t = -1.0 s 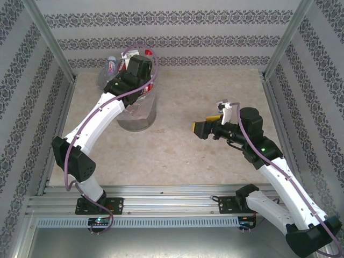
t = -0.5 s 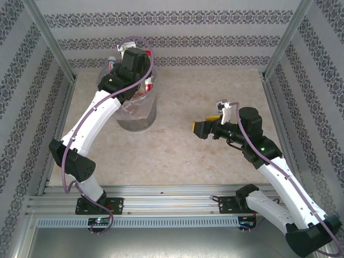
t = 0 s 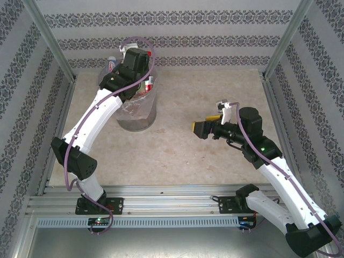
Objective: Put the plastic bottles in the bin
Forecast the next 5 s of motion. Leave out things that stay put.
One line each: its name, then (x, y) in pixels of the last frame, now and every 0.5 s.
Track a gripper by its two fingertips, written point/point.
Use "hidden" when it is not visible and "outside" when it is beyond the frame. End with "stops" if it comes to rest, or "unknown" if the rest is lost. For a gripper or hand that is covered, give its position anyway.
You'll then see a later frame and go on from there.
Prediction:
clear bottle with green label: (137, 81) (137, 81) (137, 81) (137, 81) (137, 81) (138, 78) (139, 73) (140, 68) stops
bin with clear plastic liner: (131, 95) (131, 95) (131, 95) (131, 95) (131, 95) (132, 92) (133, 87) (135, 82) stops
clear bottle with red cap: (149, 73) (148, 73) (148, 73) (148, 73) (148, 73) (149, 70) (151, 66) (153, 62) stops
clear bottle with pale blue cap: (111, 75) (110, 76) (110, 76) (110, 76) (110, 76) (112, 72) (114, 66) (117, 60) stops
amber bottle with red label: hidden (124, 78) (124, 78) (124, 78) (124, 78) (125, 76) (126, 71) (127, 66) stops
robot's left gripper: (128, 68)/(141, 66) (127, 69)/(141, 66) (119, 61)/(143, 58) (112, 78)/(136, 77) (113, 111)/(135, 113) (120, 108)/(141, 111) (118, 98)/(138, 99) (120, 92)/(139, 93) (112, 100)/(132, 101) (107, 118)/(127, 119) (103, 124)/(123, 125)
robot's right gripper: (192, 124)/(205, 119) (192, 124)/(205, 119) (192, 123)/(206, 119) (194, 121)/(209, 118) (194, 120)/(209, 118) (194, 120)/(209, 117) (193, 120)/(208, 117) (196, 120)/(212, 118) (203, 117)/(221, 117) (212, 121)/(232, 121) (218, 115)/(237, 115)

